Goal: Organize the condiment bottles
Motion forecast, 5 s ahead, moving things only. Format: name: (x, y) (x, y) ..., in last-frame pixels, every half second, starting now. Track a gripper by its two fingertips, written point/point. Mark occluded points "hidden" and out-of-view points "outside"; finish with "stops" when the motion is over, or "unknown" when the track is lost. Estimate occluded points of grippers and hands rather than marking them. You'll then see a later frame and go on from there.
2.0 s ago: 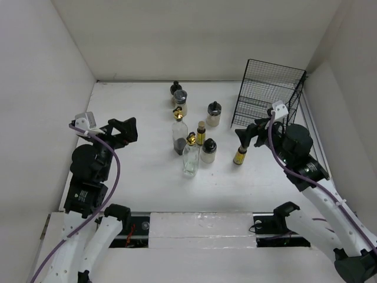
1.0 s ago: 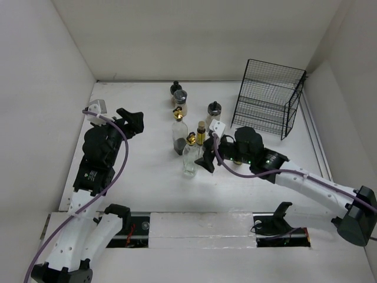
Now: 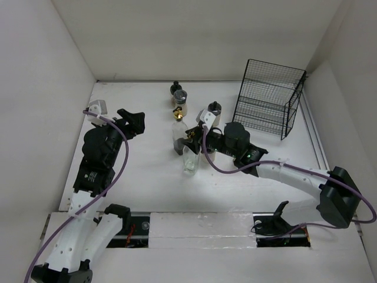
clear glass bottle with gold spout: (191, 154) (195, 151) (236, 98) (251, 65) (260, 52) (269, 58) (268, 64) (262, 75) (259, 79) stops
robot's right gripper: (180, 140)/(185, 132) (183, 142)/(187, 134) (222, 69)/(231, 61) (252, 25)/(262, 22) (267, 18)/(277, 18) (280, 18)/(290, 19) (279, 20)/(288, 22) (262, 55)/(269, 56) (260, 41)/(275, 41) (193, 121)/(202, 103) (172, 130)/(178, 112)

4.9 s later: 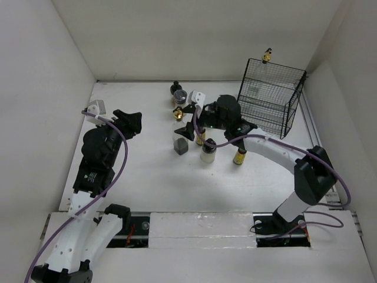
gold-spout bottle with dark sauce: (180, 134) (179, 131) (209, 90) (268, 74) (289, 57) (291, 56) (292, 56) (278, 78) (273, 84) stops
robot's right gripper: (174, 130)/(180, 111) (168, 118)/(171, 111) (185, 78)/(191, 71) (274, 34)/(283, 31) (295, 27)/(304, 26) (294, 28)/(301, 26) (296, 24)/(304, 22) (280, 57)/(287, 56) (276, 61)/(291, 58) (252, 43)/(253, 43) (183, 107)/(195, 96)

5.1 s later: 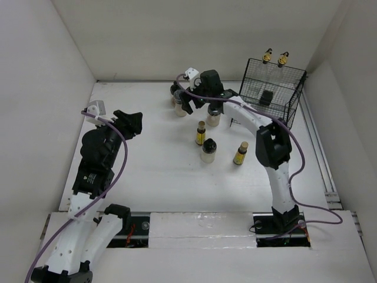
shaker jar with flat silver lid: (180, 103) (180, 103) (177, 104) (196, 93) (253, 78) (256, 84) (256, 87) (250, 97) stops
robot's right gripper: (182, 108)/(194, 97) (175, 105)/(186, 95) (168, 106)/(177, 98) (193, 78)/(203, 68) (248, 70)/(261, 66) (251, 75)/(264, 72) (253, 73)/(267, 72) (244, 91)/(257, 90) (244, 75)/(255, 74) (171, 90)/(182, 81) (169, 93)/(182, 85)

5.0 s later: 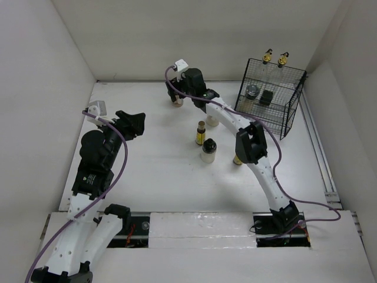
black-capped jar of brown spice: (177, 95) (176, 95) (184, 88) (209, 65) (259, 76) (277, 87) (271, 92) (264, 99) (263, 102) (262, 105) (262, 105)
robot's right gripper: (168, 93)/(182, 85) (168, 96)/(182, 90) (171, 94)/(182, 90) (180, 53)/(194, 44) (266, 82)/(281, 81) (274, 81)/(288, 82) (268, 81)/(282, 82) (262, 95)/(276, 97) (260, 94)/(276, 96) (267, 85)/(275, 86) (212, 101)/(224, 96)

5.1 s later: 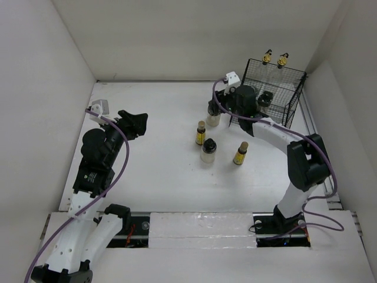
spice jar with knobbed grey lid: (214, 114) (214, 115) (232, 109) (281, 90) (287, 96) (282, 104) (278, 110) stops
black-capped jar of white powder: (209, 151) (209, 151) (209, 151) (209, 151) (209, 151) (209, 151) (209, 151) (209, 151) (209, 151) (208, 153) (230, 121)
robot's right gripper: (210, 102)/(221, 97) (210, 104)/(213, 103) (230, 84)/(232, 83) (294, 74)/(297, 74) (295, 81)/(298, 82) (295, 83)/(298, 83) (281, 96)/(289, 98) (238, 95)/(238, 95) (203, 138)/(214, 131) (205, 144)/(209, 141) (229, 111)/(234, 109)

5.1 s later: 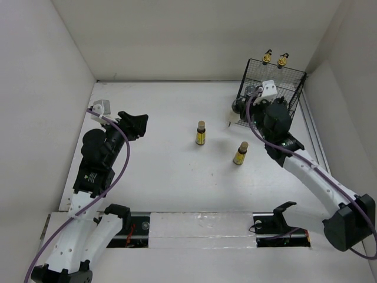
black-capped jar of white powder: (237, 111) (254, 103) (249, 107) (244, 111) stops
small yellow-label bottle: (201, 133) (201, 133) (201, 133) (201, 133) (201, 133) (200, 134) (226, 117) (264, 102) (262, 114) (261, 115) (262, 111)
robot's right gripper: (238, 101)/(244, 100) (256, 91)/(262, 91) (248, 96)/(253, 96) (239, 101)/(253, 99) (201, 115)/(213, 107) (195, 128)/(199, 125) (225, 99)/(231, 97) (271, 90)/(278, 91) (262, 104)/(268, 105) (254, 101)/(270, 101) (237, 132)/(252, 129)

